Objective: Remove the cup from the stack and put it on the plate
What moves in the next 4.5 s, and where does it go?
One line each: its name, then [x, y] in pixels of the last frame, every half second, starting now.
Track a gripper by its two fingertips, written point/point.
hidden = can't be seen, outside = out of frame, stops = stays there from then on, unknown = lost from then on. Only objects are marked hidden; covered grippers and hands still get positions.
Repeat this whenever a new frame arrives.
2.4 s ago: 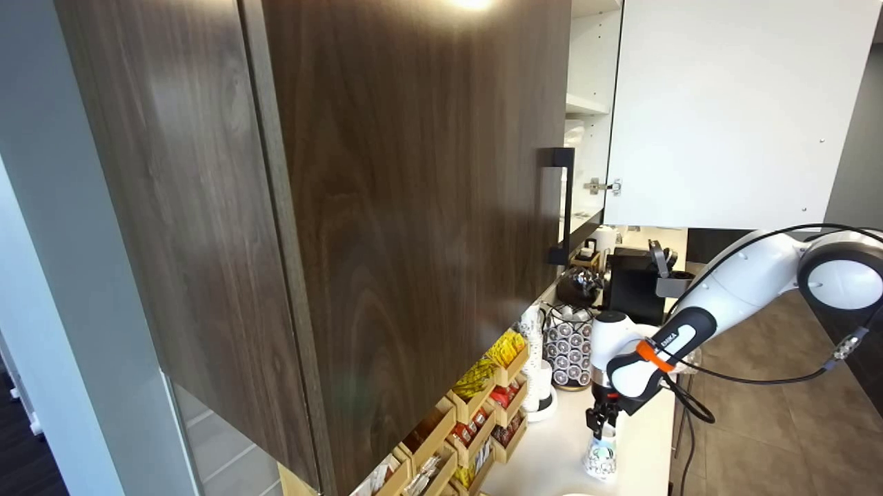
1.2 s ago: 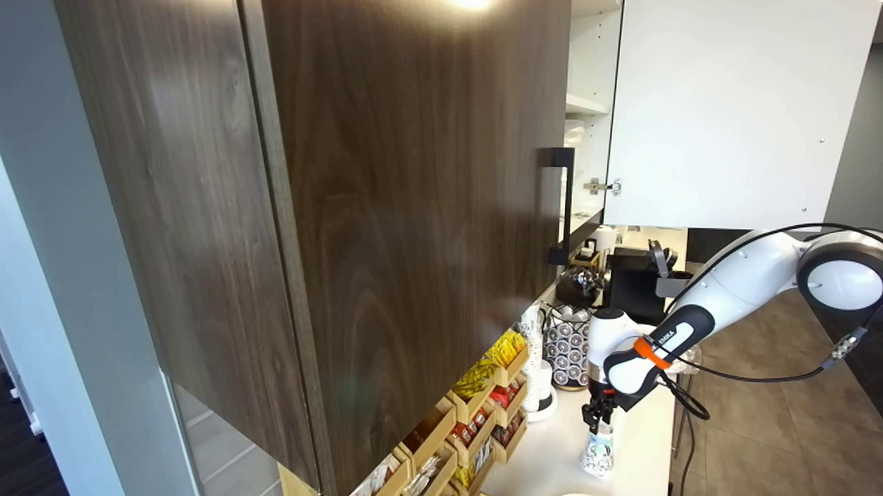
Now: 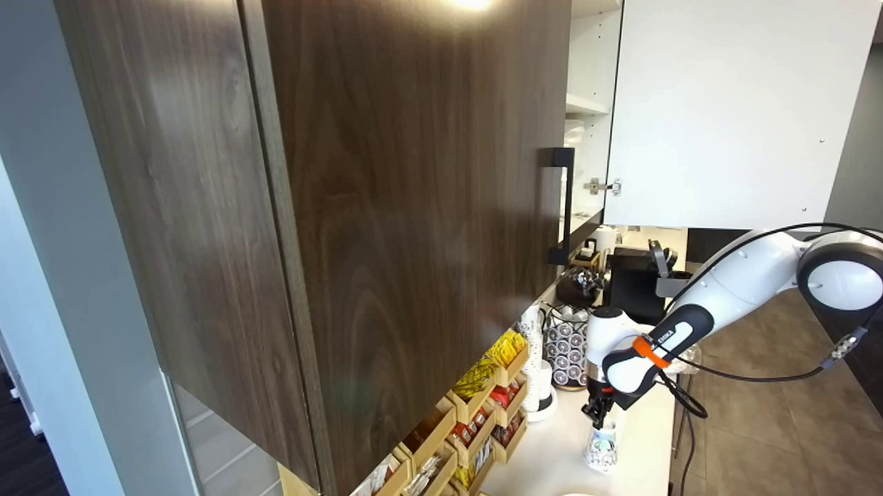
patterned paper cup: [603, 445] [601, 439] [600, 424] [601, 391] [607, 391] [612, 455] [615, 493] hidden hidden [590, 495]
gripper: [598, 426]/[596, 428] [597, 423]/[596, 423] [594, 412]/[594, 412] [599, 372]/[598, 372] [601, 373]/[601, 373] [611, 451]/[610, 452] [607, 488]/[607, 489] outside [584, 467]/[579, 481] [630, 429]/[619, 452]

